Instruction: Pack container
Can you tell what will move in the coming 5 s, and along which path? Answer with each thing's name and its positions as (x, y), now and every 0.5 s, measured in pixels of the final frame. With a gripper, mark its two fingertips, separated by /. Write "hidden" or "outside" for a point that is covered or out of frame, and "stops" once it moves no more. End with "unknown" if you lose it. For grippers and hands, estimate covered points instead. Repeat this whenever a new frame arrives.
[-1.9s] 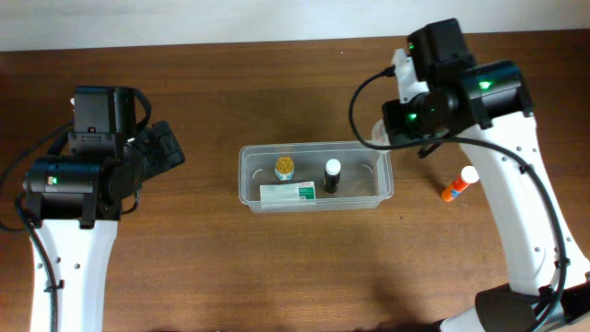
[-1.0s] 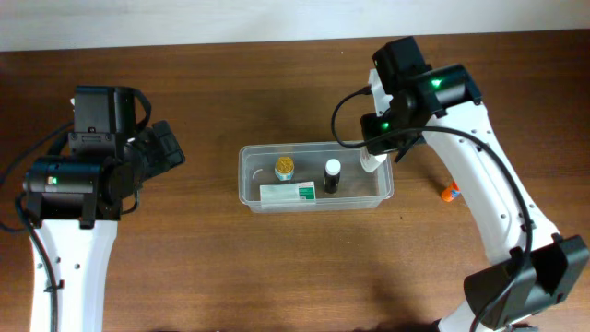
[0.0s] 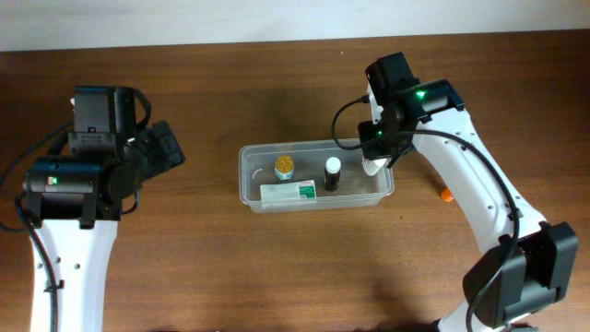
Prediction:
robot's right gripper: (374, 148)/(380, 147) (372, 152)/(378, 151) (371, 151)/(377, 151) (364, 154)/(379, 151) (363, 157)/(384, 154) (367, 144)/(391, 140) (431, 139)/(459, 141) (455, 146)/(492, 153) (451, 147)/(489, 152) (446, 168)/(478, 173) (453, 178)/(481, 182)

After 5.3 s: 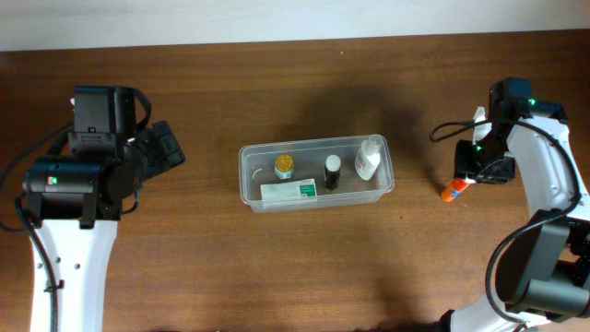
orange tube with white cap: (460, 184) (460, 184) (460, 184) (459, 179) (459, 173) (441, 171) (401, 172) (372, 168) (365, 175) (362, 173) (360, 175)
robot's right gripper: (455, 177)/(476, 180) (456, 177)/(470, 179) (456, 177)/(468, 180) (457, 178)/(466, 179) (465, 170)/(474, 172) (438, 164)/(448, 163) (398, 169)/(408, 167) (370, 165)/(379, 162) (361, 170)/(370, 168) (356, 167)/(365, 165) (356, 168)/(364, 166)

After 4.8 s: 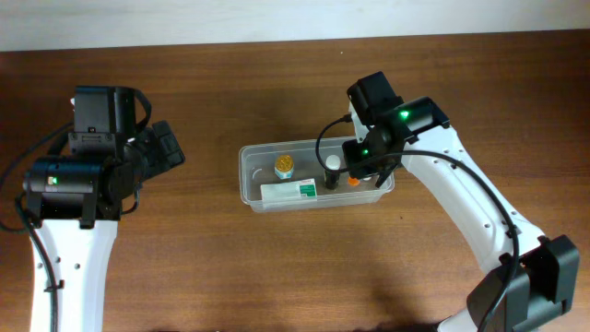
robot's right gripper: (356, 167)/(365, 165) (355, 171)/(364, 169) (354, 173)/(363, 171) (354, 172)/(363, 171) (355, 177)/(363, 175) (351, 177)/(367, 174) (347, 178)/(371, 173) (343, 179)/(372, 173) (336, 171)/(366, 165) (345, 165)/(392, 154) (407, 229)/(460, 208)

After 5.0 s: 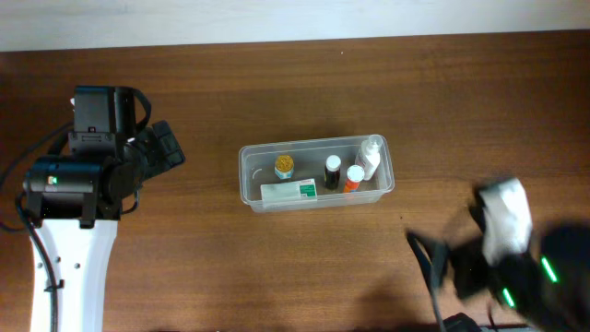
robot's right gripper: (407, 229)/(460, 208) outside/(527, 314) outside outside/(516, 330) (453, 296)/(508, 256) (397, 211)/(449, 186) (399, 200)/(450, 185) (405, 204)/(454, 197) stops

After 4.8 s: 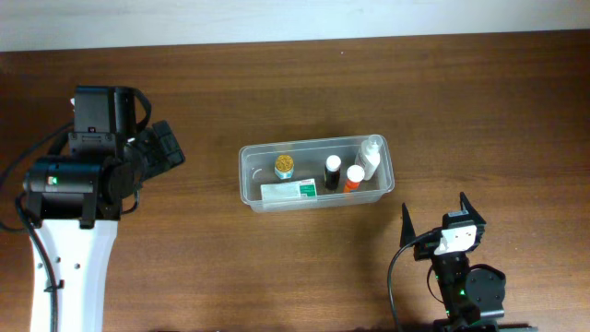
robot's left gripper: (112, 167)/(166, 143) (120, 206)/(171, 183) (132, 225)/(177, 203) (136, 213)/(177, 196) (139, 218)/(179, 202) (141, 218)/(185, 205) (142, 214)/(192, 209) stops

